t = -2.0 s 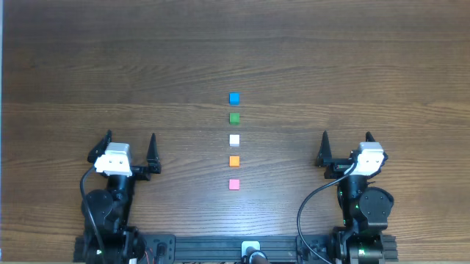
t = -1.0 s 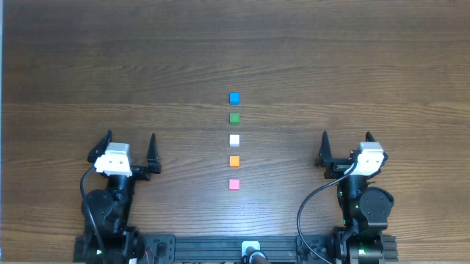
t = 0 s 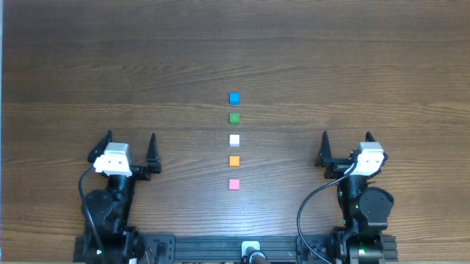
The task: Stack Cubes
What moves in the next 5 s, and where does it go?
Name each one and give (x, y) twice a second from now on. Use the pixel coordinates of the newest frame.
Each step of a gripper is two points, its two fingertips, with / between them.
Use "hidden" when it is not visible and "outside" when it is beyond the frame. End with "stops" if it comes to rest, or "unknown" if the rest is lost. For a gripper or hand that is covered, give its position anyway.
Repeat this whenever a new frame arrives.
left gripper: (109, 131)/(154, 133) (127, 112)/(165, 115) (194, 112)/(225, 119) (214, 140)/(247, 142) (218, 168)/(255, 166) (217, 179)/(255, 177) (217, 181)/(255, 180) (216, 182)/(254, 182) stops

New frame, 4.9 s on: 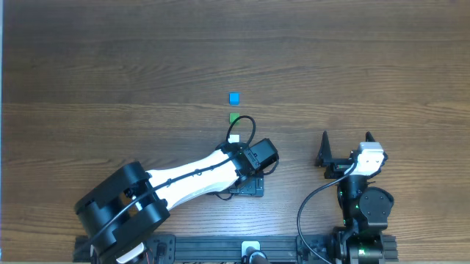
left gripper: (217, 184)/(253, 184) (223, 184)/(246, 184) (228, 184)/(240, 184) (228, 184)/(240, 184) (228, 182)/(239, 182) (224, 174)/(236, 174) (222, 164)/(234, 163) (224, 143)/(236, 141) (226, 130)/(237, 128) (226, 132)/(238, 131) (227, 133)/(239, 132)

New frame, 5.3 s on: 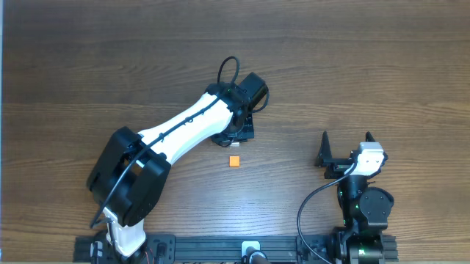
left gripper: (228, 133)/(239, 132) (228, 134)/(239, 132) (228, 135)/(239, 133) (228, 136)/(240, 134) (228, 136)/(240, 135) (228, 137)/(240, 135) (227, 137)/(241, 136) (225, 137)/(244, 136) (226, 142)/(249, 140) (226, 151)/(253, 150) (222, 155)/(249, 154)

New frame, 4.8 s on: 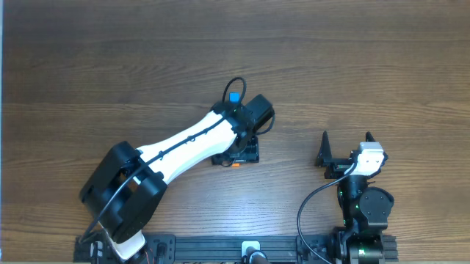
left gripper: (222, 155)/(250, 153) (221, 157)/(249, 155) (221, 158)/(248, 157) (221, 160)/(248, 159) (223, 162)/(246, 160) (227, 162)/(241, 161) (228, 162)/(240, 161) (228, 162)/(240, 161) (225, 161)/(237, 160) (227, 146)/(239, 145) (224, 132)/(236, 130)

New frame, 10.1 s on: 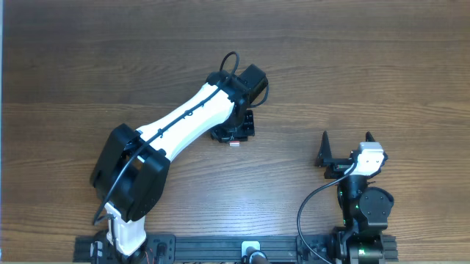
left gripper: (228, 133)/(239, 132) (228, 133)/(240, 131) (228, 133)/(240, 131) (226, 133)/(242, 132) (224, 133)/(244, 132) (221, 124)/(247, 121) (210, 104)/(242, 99) (146, 79)/(179, 71) (82, 127)/(120, 113) (105, 138)/(141, 130) (114, 139)/(152, 137)

